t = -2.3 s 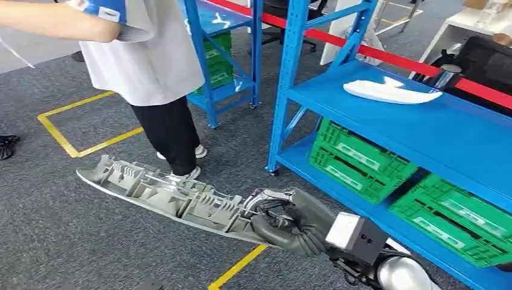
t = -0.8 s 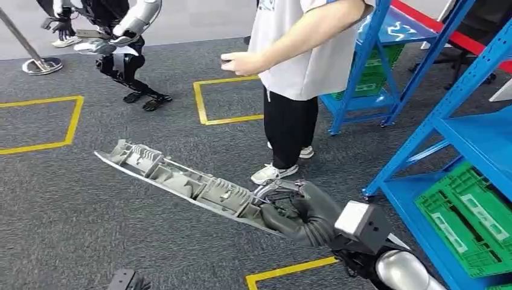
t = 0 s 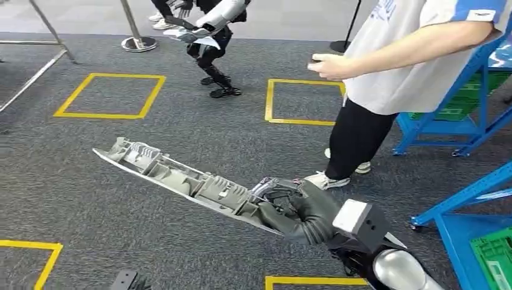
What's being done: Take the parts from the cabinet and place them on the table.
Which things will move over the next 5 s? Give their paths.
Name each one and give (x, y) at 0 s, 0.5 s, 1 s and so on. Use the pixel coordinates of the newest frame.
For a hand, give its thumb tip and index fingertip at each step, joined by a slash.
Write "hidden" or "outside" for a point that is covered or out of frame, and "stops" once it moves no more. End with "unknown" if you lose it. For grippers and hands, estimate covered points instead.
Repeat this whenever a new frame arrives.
silver plastic hubcap: (191, 185) (180, 189) (169, 194) (163, 195) (158, 203) (156, 206) (144, 212) (145, 216) (161, 207) (178, 198) (194, 188)
right robot hand: (263, 206)/(252, 199) (254, 208)/(244, 202) (245, 211)/(235, 204) (241, 212)/(231, 205) (242, 216)/(231, 210) (240, 219)/(229, 212) (230, 220)/(219, 213) (226, 223)/(215, 215) (237, 218)/(227, 211) (248, 213)/(239, 206) (259, 208)/(251, 201)
left robot hand: (150, 287)/(143, 280) (147, 287)/(139, 280) (144, 288)/(135, 280) (145, 289)/(137, 281) (142, 289)/(133, 281) (142, 289)/(135, 282) (142, 287)/(132, 280) (146, 287)/(134, 280) (142, 285)/(131, 278) (138, 284)/(127, 276) (134, 282)/(124, 274)

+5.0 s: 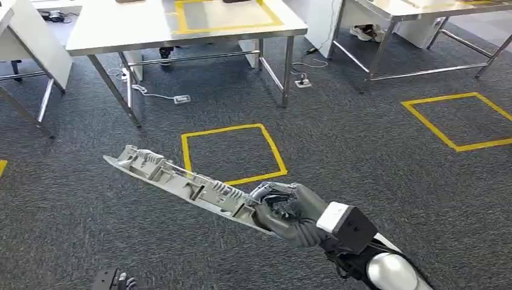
silver plastic hubcap: (194, 188) (200, 189) (205, 190) (210, 187) (210, 176) (213, 174) (216, 172) (218, 172) (218, 174) (216, 175) (210, 169)
right robot hand: (259, 208)/(251, 201) (264, 209)/(256, 202) (269, 210)/(260, 203) (271, 207)/(263, 199) (271, 196)/(264, 189) (274, 194)/(267, 186) (277, 192)/(270, 183) (278, 193)/(270, 184) (276, 197)/(269, 188) (274, 198)/(267, 190) (271, 192)/(264, 184)
left robot hand: (134, 282)/(124, 274) (133, 279)/(122, 272) (132, 276)/(121, 269) (136, 274)/(124, 268) (137, 274)/(124, 268) (138, 274)/(125, 269) (139, 275)/(127, 270) (138, 274)/(126, 269) (136, 272)/(124, 267) (135, 270)/(123, 266) (139, 269)/(127, 265)

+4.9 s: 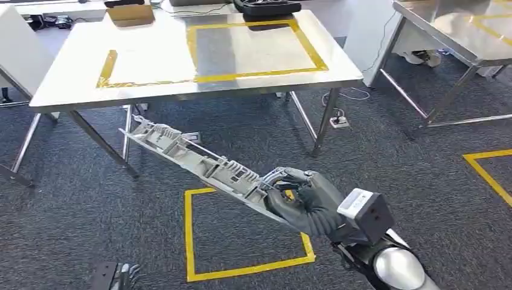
silver plastic hubcap: (210, 169) (212, 171) (216, 173) (224, 170) (225, 169) (227, 168) (239, 161) (251, 156) (263, 150) (269, 149) (268, 152)
right robot hand: (270, 192)/(263, 184) (273, 192)/(265, 185) (275, 195)/(267, 188) (284, 194)/(276, 186) (285, 194)/(277, 187) (287, 192)/(279, 185) (295, 185)/(288, 177) (304, 179)/(298, 172) (313, 174)/(307, 166) stops
left robot hand: (138, 268)/(126, 265) (139, 270)/(127, 266) (139, 271)/(128, 267) (146, 270)/(133, 266) (147, 270)/(135, 267) (144, 273)/(132, 269) (145, 272)/(134, 270) (145, 267)/(134, 264) stops

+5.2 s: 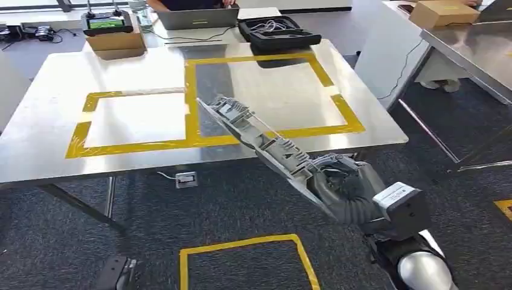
silver plastic hubcap: (268, 153) (265, 157) (259, 158) (257, 159) (259, 151) (268, 135) (269, 123) (266, 116) (269, 112) (280, 110) (293, 110)
right robot hand: (317, 176)/(310, 168) (312, 176)/(306, 168) (307, 177)/(301, 169) (305, 178)/(299, 170) (303, 171)/(299, 163) (304, 155)/(302, 148) (299, 143)/(296, 133) (290, 133)/(286, 123) (287, 129)/(283, 117) (288, 125)/(285, 112) (292, 125)/(288, 112)
left robot hand: (139, 264)/(133, 261) (146, 266)/(140, 262) (145, 272)/(138, 267) (144, 274)/(136, 269) (146, 274)/(140, 268) (150, 272)/(143, 266) (153, 268)/(147, 263) (156, 265)/(150, 259) (153, 263)/(147, 257) (151, 261)/(145, 256) (149, 261)/(142, 256)

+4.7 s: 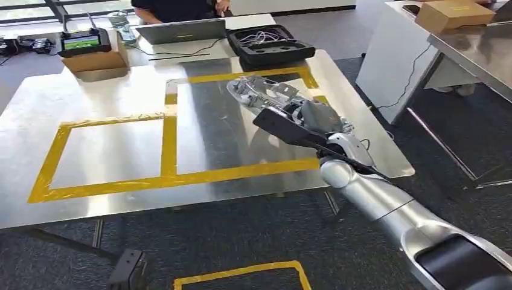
silver plastic hubcap: (286, 109) (297, 111) (306, 119) (291, 130) (277, 140) (273, 144) stops
right robot hand: (289, 123)/(286, 111) (293, 126)/(290, 113) (290, 132)/(287, 119) (263, 143)/(260, 131) (248, 151)/(239, 125) (243, 152)/(237, 115) (242, 150)/(244, 105) (249, 142)/(255, 85) (248, 163)/(267, 100) (282, 187)/(308, 121) (310, 199)/(346, 138)
left robot hand: (151, 261)/(145, 256) (147, 261)/(141, 256) (153, 261)/(148, 255) (158, 260)/(152, 255) (159, 261)/(153, 255) (158, 262)/(152, 256) (155, 263)/(150, 257) (154, 264)/(149, 258) (153, 268)/(147, 262) (150, 272)/(144, 267) (150, 275)/(144, 269)

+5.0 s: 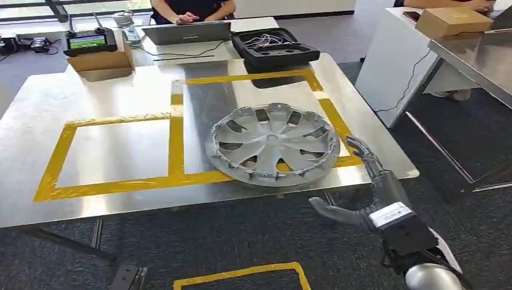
silver plastic hubcap: (273, 144) (274, 146) (274, 146) (274, 146) (274, 146) (274, 146) (273, 146) (268, 144) (262, 143) (270, 138) (264, 128)
right robot hand: (310, 199)/(346, 138) (348, 205)/(396, 150) (377, 207)/(434, 162) (402, 213)/(459, 185) (407, 231)/(462, 215) (388, 251)/(445, 246) (376, 257)/(430, 254) (370, 255)/(422, 253) (363, 252)/(414, 252) (356, 252)/(406, 252) (348, 247)/(396, 246)

